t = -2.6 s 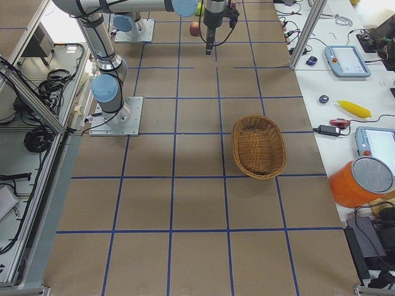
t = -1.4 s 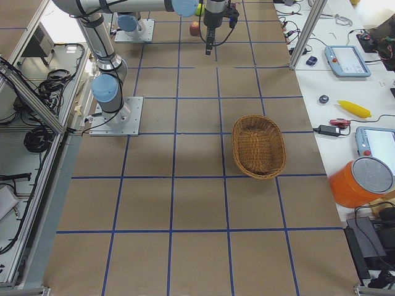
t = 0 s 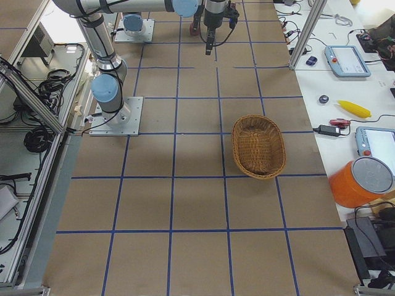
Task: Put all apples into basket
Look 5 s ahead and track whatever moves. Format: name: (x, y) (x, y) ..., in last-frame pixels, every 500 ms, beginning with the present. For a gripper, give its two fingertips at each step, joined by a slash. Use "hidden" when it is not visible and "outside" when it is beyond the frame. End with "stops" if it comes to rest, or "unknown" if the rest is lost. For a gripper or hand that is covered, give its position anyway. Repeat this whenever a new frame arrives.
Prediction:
red-yellow apple: (195, 29) (201, 33) (206, 39) (208, 48) (210, 58) (211, 64) stops
robot's left gripper: (195, 26)/(194, 32) (199, 27)/(199, 33) (204, 37)/(206, 43) (204, 52)/(208, 57) (207, 59)/(211, 64) (211, 51)/(216, 57) (212, 22)/(216, 29) (209, 1)/(210, 10) outside/(202, 4) outside/(200, 6) (200, 4)/(198, 11)
robot's right gripper: (209, 42)/(208, 54) (209, 42)/(208, 55) (209, 42)/(208, 54) (209, 42)/(208, 55) (210, 42)/(208, 54) (210, 43)/(208, 56) (212, 50)/(210, 63) (217, 50)/(215, 62) (216, 50)/(215, 60) (214, 54)/(214, 64) (213, 56)/(212, 66)

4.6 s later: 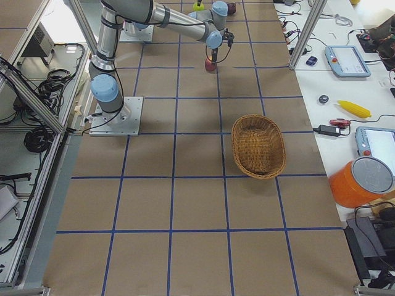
red-yellow apple: (211, 64) (211, 64) (212, 64) (217, 62) (232, 74) (247, 106) (255, 136) (261, 159) (262, 162) stops
green apple: (199, 9) (199, 9) (200, 9) (202, 7) (204, 16) (207, 34) (209, 50) (210, 61) stops
robot's left gripper: outside/(199, 7) (199, 6)/(197, 12) (200, 8)/(198, 13) (204, 7)/(202, 13) (204, 14)/(205, 20) (206, 34)/(210, 40) (207, 54)/(211, 59) (207, 58)/(212, 64) (215, 42)/(219, 48) (225, 12)/(228, 18) outside
robot's right gripper: (214, 55)/(213, 65) (212, 57)/(212, 67) (212, 60)/(211, 70) (216, 58)/(215, 66) (235, 67)/(234, 77) (247, 102)/(250, 114) (257, 139)/(262, 151) (259, 155)/(264, 167) (259, 154)/(265, 169) (254, 117)/(260, 131) (238, 66)/(240, 79)

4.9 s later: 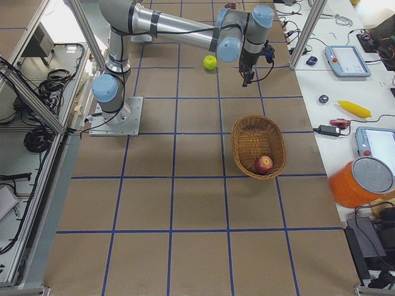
green apple: (210, 62) (210, 62) (210, 62) (210, 62) (210, 62) (214, 68) (225, 84) (236, 100) (246, 120) (252, 142) (251, 147)
dark red apple: (230, 9) (230, 9) (230, 9) (230, 9) (230, 9) (230, 9) (230, 10) (229, 11) (228, 17) (225, 32) (217, 49)
robot's left gripper: outside/(232, 1) outside outside/(230, 5) (231, 2)/(229, 8) (231, 4)/(230, 10) (231, 8)/(231, 13) (232, 9)/(231, 13) (231, 10)/(230, 13) (228, 15)/(229, 19) (224, 31)/(228, 37) (214, 51)/(219, 57)
robot's right gripper: (241, 73)/(244, 86) (225, 52)/(225, 63) (215, 51)/(214, 60) (213, 52)/(212, 61) (212, 55)/(212, 64) (213, 60)/(212, 68) (223, 59)/(222, 68) (240, 83)/(240, 93) (250, 119)/(253, 131) (254, 138)/(258, 149) (254, 143)/(258, 154)

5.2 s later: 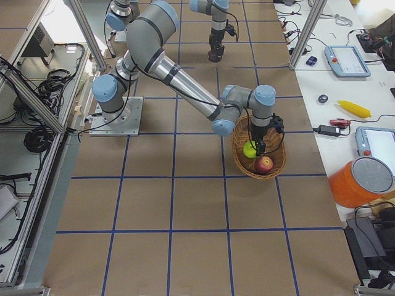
dark red apple: (214, 55) (211, 57) (211, 57) (211, 58) (211, 58) (212, 59) (212, 59) (212, 58) (217, 56) (223, 62) (234, 87)
robot's left gripper: (213, 54)/(217, 60) (214, 47)/(219, 55) (210, 26)/(215, 34) outside/(207, 6) outside outside stops
robot's right gripper: (254, 143)/(258, 155) (253, 129)/(257, 143) (244, 83)/(246, 96) (229, 50)/(232, 61) (220, 46)/(224, 55) (214, 49)/(218, 60) (211, 48)/(214, 59) (212, 53)/(215, 64) (212, 55)/(215, 64) (228, 55)/(229, 65) (247, 84)/(249, 95)

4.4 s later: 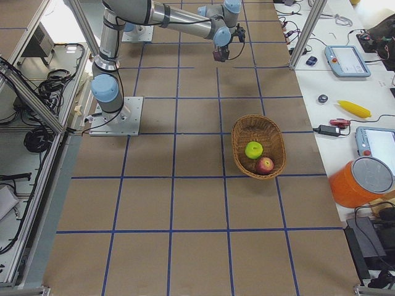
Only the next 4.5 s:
dark red apple: (220, 55) (231, 80) (242, 106) (250, 126) (250, 132) stops
robot's right gripper: (222, 52)/(223, 62) (245, 73)/(246, 84) (252, 110)/(255, 122) (251, 122)/(254, 135) (252, 124)/(255, 138) (249, 105)/(251, 120) (231, 60)/(231, 74) (208, 43)/(207, 56) (200, 40)/(200, 52) (199, 38)/(199, 50)

